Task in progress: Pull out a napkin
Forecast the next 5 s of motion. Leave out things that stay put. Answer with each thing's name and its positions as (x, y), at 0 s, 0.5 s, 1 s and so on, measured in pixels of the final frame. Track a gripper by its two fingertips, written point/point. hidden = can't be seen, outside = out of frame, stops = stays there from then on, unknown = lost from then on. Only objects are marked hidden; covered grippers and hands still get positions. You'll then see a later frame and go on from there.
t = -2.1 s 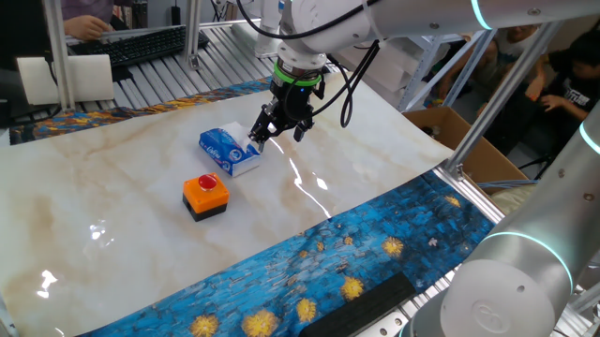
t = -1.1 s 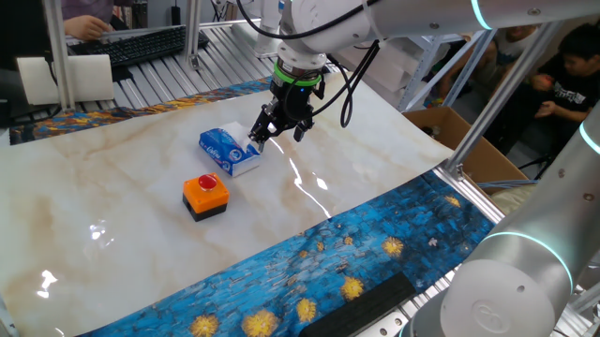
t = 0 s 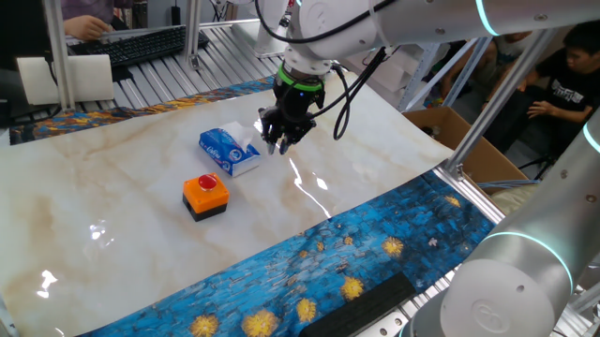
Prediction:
gripper: (267, 152)/(281, 153) (273, 152)/(273, 152) (271, 145)/(271, 145) (272, 139)/(272, 139) (271, 133)/(271, 133) (271, 125)/(271, 125) stops

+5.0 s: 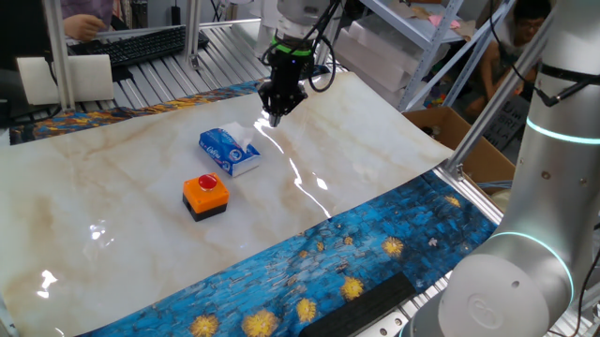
gripper: (272, 126)/(272, 126) (271, 126)/(271, 126) (270, 125)/(270, 125) (271, 126)/(271, 126) (270, 126)/(270, 126) (264, 128)/(265, 128) (251, 120)/(263, 122) (249, 121)/(264, 125) (247, 126)/(261, 130) (245, 129)/(258, 134) (243, 134)/(256, 139)

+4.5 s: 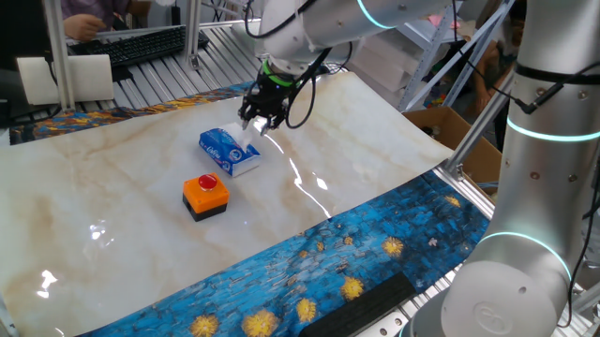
white napkin: (238, 134) (238, 134) (238, 135) (239, 135) (240, 136) (242, 135) (247, 130) (254, 122) (259, 114) (272, 100) (276, 86)
gripper: (245, 129)/(258, 134) (243, 134)/(256, 139) (243, 138)/(254, 142) (249, 140)/(249, 140) (252, 140)/(252, 140) (258, 134)/(258, 134) (267, 116)/(267, 116) (273, 104)/(273, 104) (283, 92)/(283, 92) (288, 75)/(288, 75) (290, 58)/(290, 58)

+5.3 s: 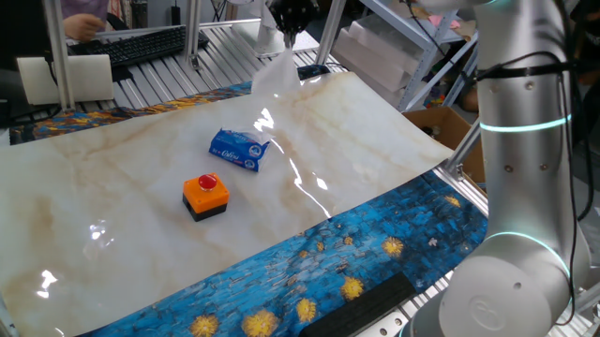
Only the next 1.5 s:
white napkin: (276, 77) (273, 79) (276, 79) (251, 79)

